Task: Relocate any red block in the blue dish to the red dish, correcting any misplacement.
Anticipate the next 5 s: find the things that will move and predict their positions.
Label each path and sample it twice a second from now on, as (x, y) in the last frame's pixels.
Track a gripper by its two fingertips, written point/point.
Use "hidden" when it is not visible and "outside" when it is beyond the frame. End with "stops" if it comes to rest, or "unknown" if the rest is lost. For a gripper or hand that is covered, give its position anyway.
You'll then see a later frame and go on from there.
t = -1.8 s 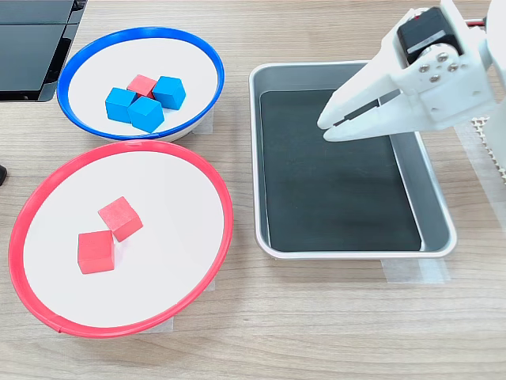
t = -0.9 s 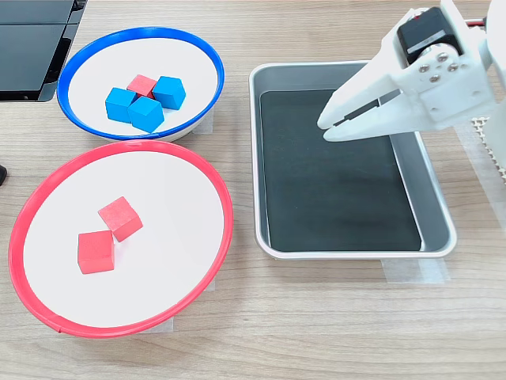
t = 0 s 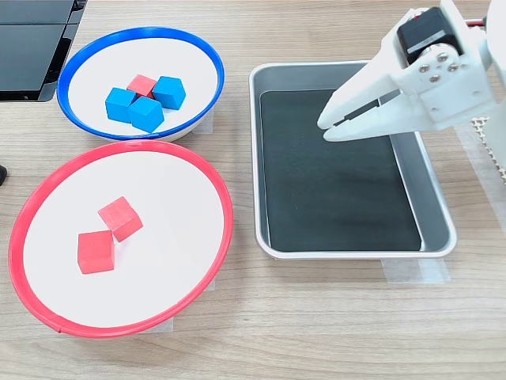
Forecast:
gripper: (328, 130)/(328, 130) (328, 130)/(328, 130) (327, 127)/(327, 127) (323, 86)/(323, 85) (237, 12)/(236, 12) (191, 38)/(174, 25) (165, 38)/(150, 24) (176, 47)/(156, 28) (168, 60)/(147, 43) (171, 72)/(151, 55) (166, 85)/(146, 69)

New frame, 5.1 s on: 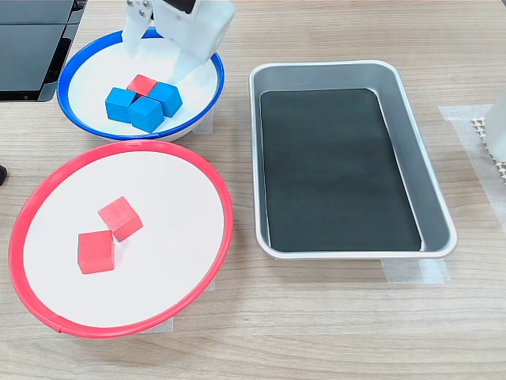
red cube: (142, 88) (142, 88) (143, 88) (144, 88) (145, 88) (143, 110) (137, 147) (130, 184) (137, 218) (148, 238) (141, 245)
blue cube: (165, 99) (163, 102) (160, 106) (157, 109) (156, 112) hidden hidden hidden hidden (157, 113) hidden
blue cube: (145, 114) (143, 116) (140, 118) (137, 120) (135, 121) hidden hidden hidden hidden (134, 122) hidden
gripper: (166, 86)/(146, 69) (174, 89)/(154, 72) (164, 99)/(142, 81) (164, 106)/(143, 88) (158, 107)/(145, 96) (156, 102)/(154, 101) (122, 51)/(120, 50) (124, 163)/(122, 162) (151, 222)/(150, 222) (166, 237)/(165, 237) (157, 235)/(130, 237)

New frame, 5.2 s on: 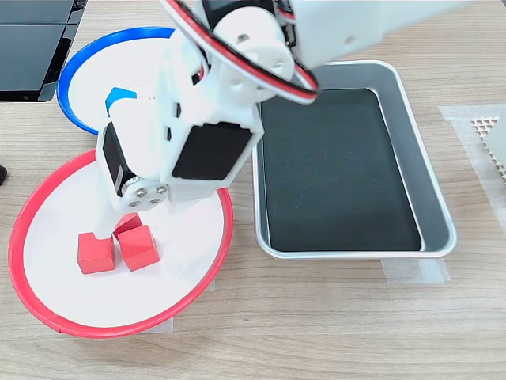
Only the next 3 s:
gripper: (159, 234)/(130, 236) (144, 141)/(134, 139) (258, 65)/(258, 65) (323, 113)/(323, 113) (334, 136)/(333, 136) stops

